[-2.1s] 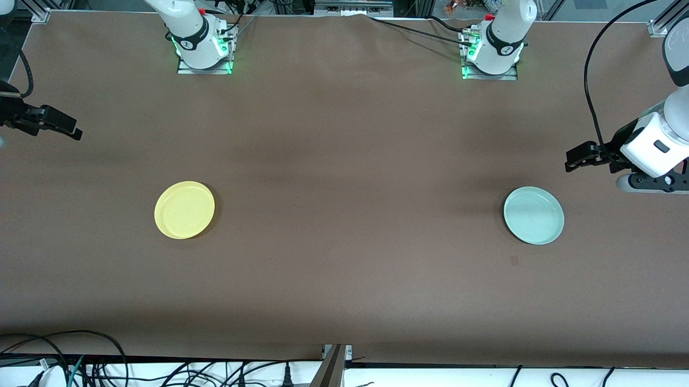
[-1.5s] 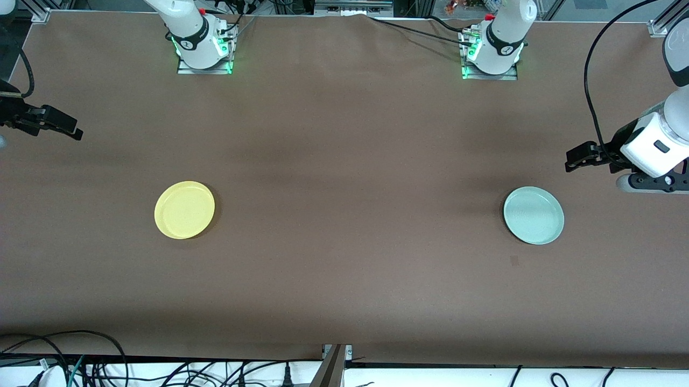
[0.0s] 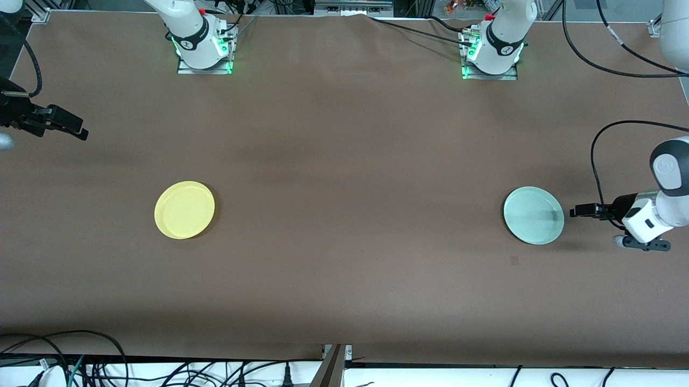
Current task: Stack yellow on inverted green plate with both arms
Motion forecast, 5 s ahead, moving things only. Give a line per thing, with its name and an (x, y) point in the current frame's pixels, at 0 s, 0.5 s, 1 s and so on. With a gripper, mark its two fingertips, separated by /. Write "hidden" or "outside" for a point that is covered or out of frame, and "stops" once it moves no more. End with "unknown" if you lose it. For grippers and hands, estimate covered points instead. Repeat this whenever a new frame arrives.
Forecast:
pale green plate: (534, 215) (534, 215) (534, 215) (534, 215) (534, 215) (534, 213) (531, 221) (513, 234) (470, 252) (428, 258) (403, 245)
robot's left gripper: (572, 213)/(599, 217) (565, 216)/(590, 219) (557, 213)/(581, 216) (553, 212)/(577, 215) (552, 211)/(576, 215) (555, 211)/(563, 213) (556, 215)/(557, 216) (554, 243)/(555, 243) (505, 259)/(506, 259) (438, 256)/(439, 256) (406, 240)/(406, 241)

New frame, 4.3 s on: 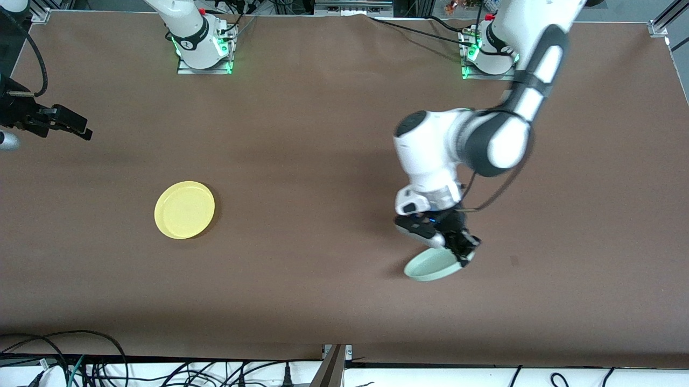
pale green plate: (437, 262) (412, 250) (387, 238) (368, 228) stops
yellow plate: (184, 210) (184, 210) (184, 210) (184, 210) (184, 210) (184, 210) (184, 210) (184, 210) (184, 210) (186, 210) (200, 228)
robot's left gripper: (466, 264)/(467, 264) (415, 246)/(416, 247) (390, 229)/(391, 229) (364, 201)/(366, 201) (332, 179)/(351, 181) (336, 190)/(366, 191) (447, 217)/(488, 218) (550, 195)/(591, 194) (577, 170)/(618, 170) stops
robot's right gripper: (48, 134)/(88, 136) (48, 133)/(88, 136) (48, 133)/(88, 136) (48, 133)/(88, 136) (46, 135)/(86, 139) (47, 141)/(85, 145) (61, 175)/(95, 181) (115, 214)/(140, 222) (147, 214)/(166, 222) (157, 216)/(164, 216) (172, 226)/(172, 226)

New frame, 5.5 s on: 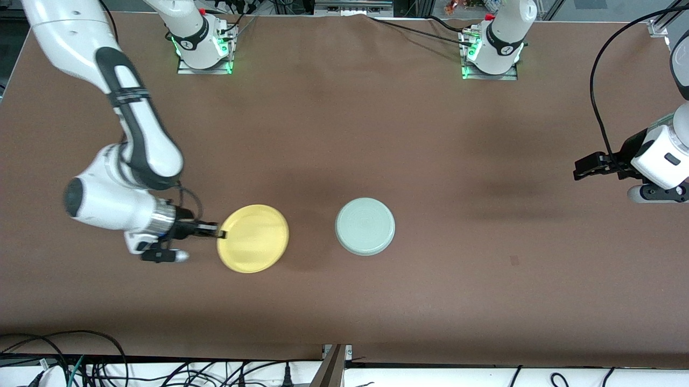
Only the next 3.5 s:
yellow plate: (253, 239) (324, 239) (354, 230) (367, 228) stops
robot's right gripper: (223, 235)/(223, 235) (294, 235)/(294, 235) (331, 231)/(331, 231) (334, 227)/(337, 227) (316, 238)/(339, 234) (224, 219)/(257, 219) (108, 181)/(146, 183) (59, 143)/(99, 146)

